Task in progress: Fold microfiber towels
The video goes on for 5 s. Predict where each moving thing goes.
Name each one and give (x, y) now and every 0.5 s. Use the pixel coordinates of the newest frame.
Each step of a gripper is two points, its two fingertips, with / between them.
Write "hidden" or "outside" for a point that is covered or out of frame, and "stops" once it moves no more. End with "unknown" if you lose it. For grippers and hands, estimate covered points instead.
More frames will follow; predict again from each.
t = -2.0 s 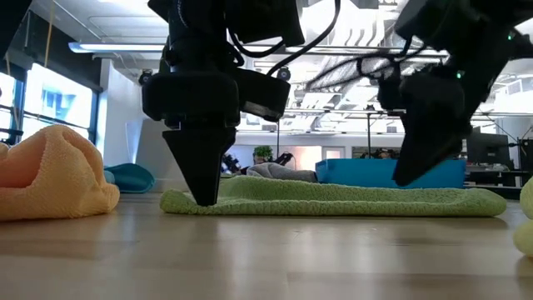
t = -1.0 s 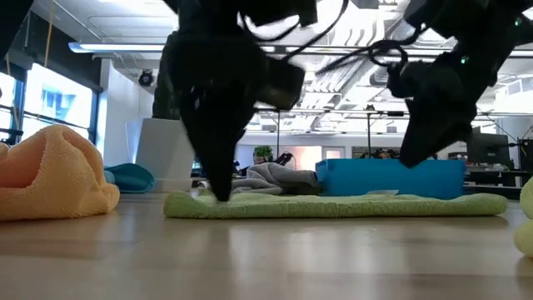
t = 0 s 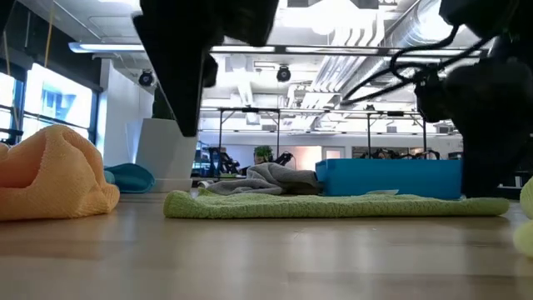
green microfiber towel: (335, 205) (328, 206) (328, 206) (328, 206) (328, 206) (332, 206) (343, 206) (350, 206) stops
robot's left gripper: (187, 129)/(185, 121) (164, 115)/(158, 104) (150, 111)/(139, 101) (95, 66)/(78, 51) (68, 40)/(46, 21) (61, 34)/(41, 19) (64, 38)/(44, 26) (64, 39)/(43, 27) (45, 28)/(20, 12) (16, 17)/outside outside
robot's right gripper: (466, 197)/(471, 202) (418, 195)/(423, 194) (355, 115)/(356, 122) (392, 136)/(389, 146) (432, 181)/(429, 181) (447, 204)/(443, 199) (462, 181)/(460, 174) (316, 66)/(315, 77) (314, 81)/(309, 99) (271, 132)/(271, 148) (289, 188)/(288, 189)

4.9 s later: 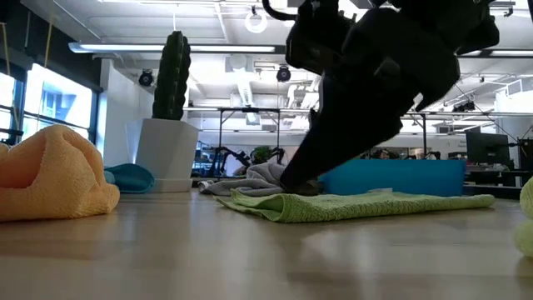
green microfiber towel: (350, 206) (349, 206) (349, 205) (348, 205) (367, 195) (386, 186) (414, 182) (442, 178) (450, 178) (441, 179) (453, 182)
robot's left gripper: outside outside (3, 14)/outside (11, 17)/outside (11, 17)/outside (33, 24)/(4, 10) (46, 29)/(22, 16) (58, 33)/(38, 22) (65, 34)/(45, 23) (69, 35)/(52, 25) (73, 34)/(56, 23)
robot's right gripper: (285, 184)/(285, 186) (296, 199)/(292, 197) (295, 226)/(293, 221) (295, 218)/(296, 218) (332, 165)/(333, 165) (381, 151)/(381, 151) (417, 146)/(417, 146) (439, 139)/(439, 139) (448, 138)/(448, 138) (385, 145)/(385, 145) (458, 133)/(458, 133)

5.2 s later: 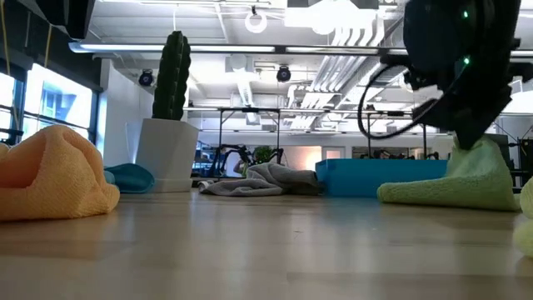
green microfiber towel: (460, 183) (456, 196) (456, 196) (427, 197) (391, 198) (391, 198) (391, 198) (392, 195) (393, 185) (384, 152) (377, 132)
robot's left gripper: (75, 33)/(58, 21) (76, 32)/(60, 21) (83, 31)/(67, 19) (86, 30)/(70, 17) (86, 30)/(69, 16) (86, 29)/(70, 16) (98, 27)/(85, 13) (117, 19)/(107, 2) (118, 18)/(108, 2) (120, 16)/outside (138, 26)/(132, 12)
robot's right gripper: (469, 148)/(469, 147) (493, 165)/(505, 155) (461, 186)/(476, 181) (393, 203)/(408, 205) (371, 150)/(376, 157) (442, 184)/(422, 180) (461, 220)/(438, 211) (444, 224)/(439, 220) (435, 198)/(435, 198) (395, 117)/(395, 117) (375, 96)/(375, 96)

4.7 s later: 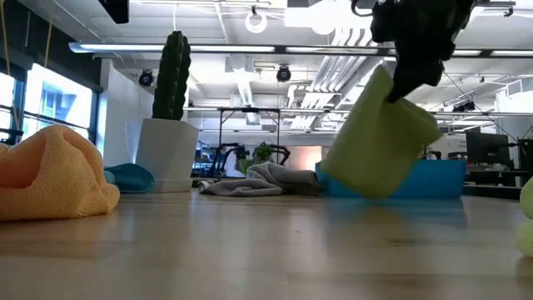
green microfiber towel: (380, 137) (376, 129) (371, 121) (369, 139) (370, 153) (375, 162) hidden hidden hidden hidden hidden
robot's left gripper: (120, 16)/outside (158, 40)/(153, 29) (200, 57)/(200, 53) (209, 68)/(209, 65) (210, 68)/(209, 66) (209, 65)/(208, 63) (209, 58)/(208, 55) (209, 57)/(207, 53) (208, 57)/(209, 53) (222, 39)/(224, 29) outside
robot's right gripper: (388, 103)/(388, 103) (373, 97)/(373, 97) (374, 97)/(374, 97) (372, 111)/(372, 111) (377, 136)/(377, 136) (380, 141)/(380, 141) (381, 169)/(381, 169) (376, 162)/(381, 162) (413, 128)/(417, 130) (516, 115)/(510, 120) outside

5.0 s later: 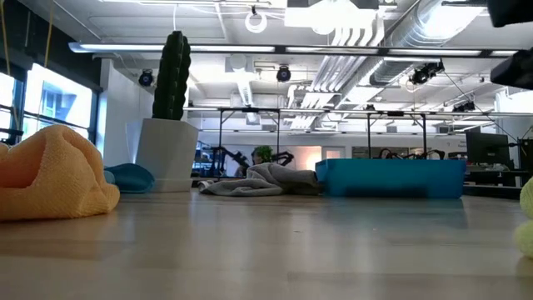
yellow microfiber towel: (526, 221) (526, 221) (526, 220) (489, 202) (451, 183) (356, 167) (336, 161) (330, 154) (326, 147) (336, 136) (348, 117)
robot's left gripper: outside outside outside outside (275, 10)/(282, 2) (293, 37)/(302, 34) (303, 60)/(312, 56) (297, 70)/(305, 67) (301, 66)/(302, 66) (321, 28)/(321, 28) (322, 1)/(322, 1)
robot's right gripper: outside outside outside outside (376, 114)/(376, 114) (315, 72)/(315, 72) (307, 69)/(307, 70) (310, 50)/(310, 50) (312, 49)/(312, 52) (348, 101)/(351, 111) (377, 129)/(382, 136)

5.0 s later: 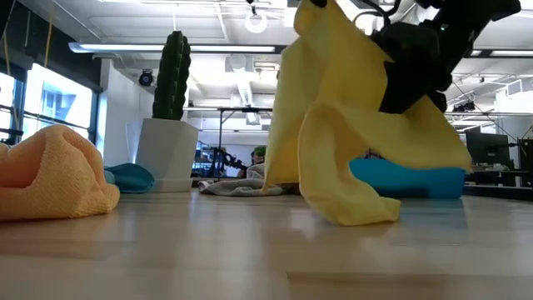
yellow microfiber towel: (348, 117) (343, 123) (351, 123) (339, 128) (322, 133) (314, 135) (312, 135) (308, 135) (303, 135) (300, 133) (297, 130)
robot's left gripper: (322, 1)/(322, 1) (300, 6)/(300, 6) (294, 10)/(294, 10) (293, 14)/(293, 14) (295, 14)/(295, 14) (298, 12)/(298, 12) (299, 8)/(299, 8) (296, 9)/(296, 9) (295, 9)/(295, 9) (294, 5)/(294, 5) (283, 2)/(283, 2)
robot's right gripper: (377, 129)/(382, 136) (398, 137)/(405, 143) (421, 142)/(430, 147) (442, 144)/(451, 148) (395, 130)/(410, 136) (376, 156)/(385, 156) (372, 173)/(373, 173) (373, 161)/(371, 161) (353, 155)/(352, 157) (360, 184)/(358, 184) (358, 175)/(358, 176)

